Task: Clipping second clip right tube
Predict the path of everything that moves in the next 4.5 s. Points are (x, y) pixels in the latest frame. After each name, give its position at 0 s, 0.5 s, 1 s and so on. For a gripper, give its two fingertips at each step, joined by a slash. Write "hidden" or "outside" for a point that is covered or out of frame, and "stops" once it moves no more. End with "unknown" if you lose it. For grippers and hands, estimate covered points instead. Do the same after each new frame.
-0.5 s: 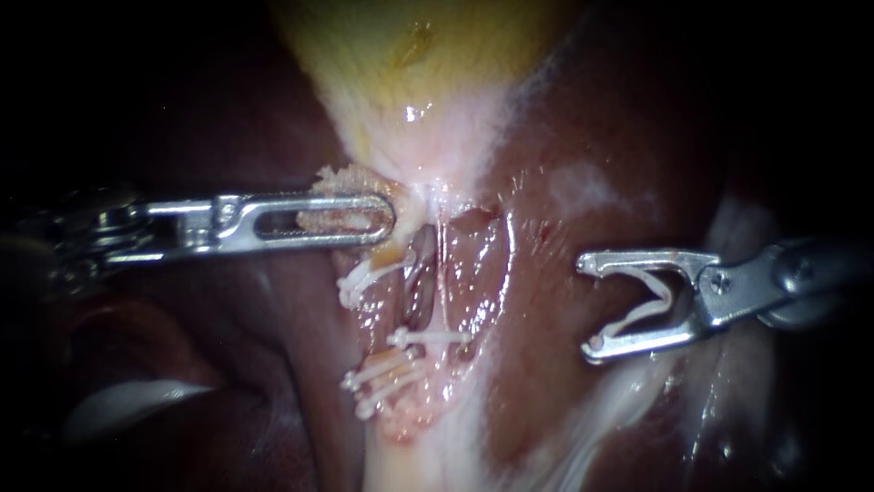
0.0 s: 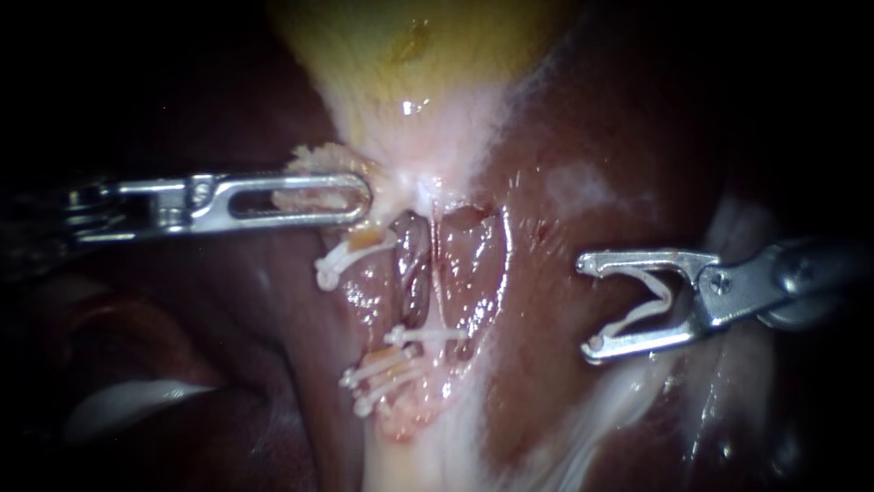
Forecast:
white surgical clip: (631, 299) (597, 300) (564, 301) (527, 303) (486, 305) (445, 308) (426, 318) (422, 332) (421, 335) (417, 327)
gallbladder neck tissue: (351, 200) (340, 191) (329, 182) stops
left gripper: (370, 197)/(365, 204) (358, 188)/(353, 195) (346, 180)/(342, 187) stops
right gripper: (578, 261)/(583, 353) (547, 263)/(548, 349) (516, 265)/(514, 346) (482, 269)/(477, 344) (444, 275)/(438, 344) (406, 281)/(399, 344) (386, 292)/(382, 354) (380, 307)/(380, 371) (378, 310)/(380, 374) (367, 320)/(368, 353)

